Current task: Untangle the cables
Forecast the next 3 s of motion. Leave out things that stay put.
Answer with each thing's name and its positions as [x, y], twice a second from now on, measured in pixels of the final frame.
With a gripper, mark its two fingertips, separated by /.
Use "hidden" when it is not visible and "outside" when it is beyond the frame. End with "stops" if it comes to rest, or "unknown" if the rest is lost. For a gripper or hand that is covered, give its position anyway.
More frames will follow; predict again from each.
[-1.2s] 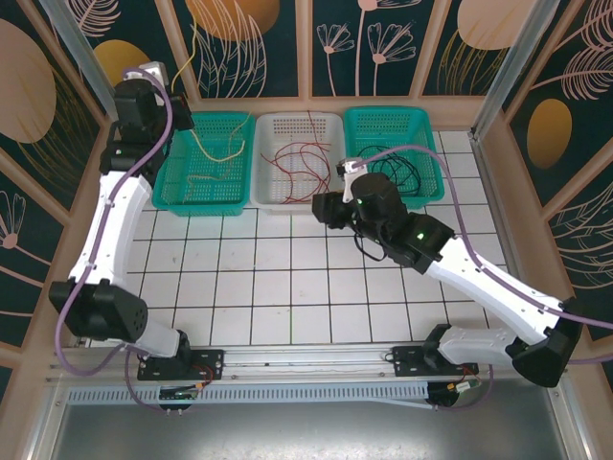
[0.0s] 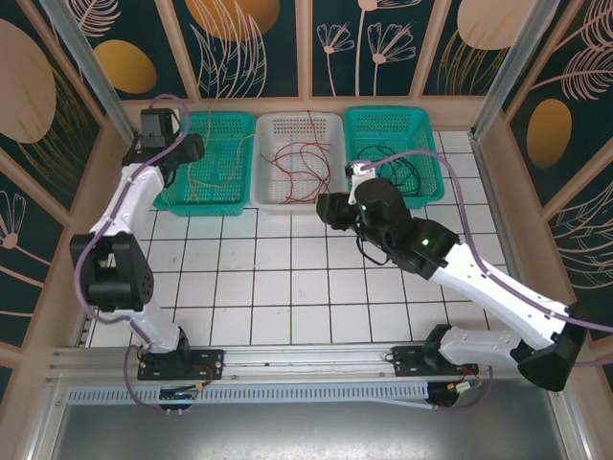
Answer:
robot's left gripper: [174, 147]/[194, 144] [137, 143]/[172, 130] [146, 231]/[180, 219] [152, 224]/[186, 214] [159, 215]/[193, 208] stops
robot's right gripper: [320, 197]/[334, 196] [368, 175]/[407, 176] [445, 214]/[479, 235] [456, 226]/[487, 246] [424, 206]/[457, 212] [412, 208]/[444, 212] [413, 207]/[445, 211]

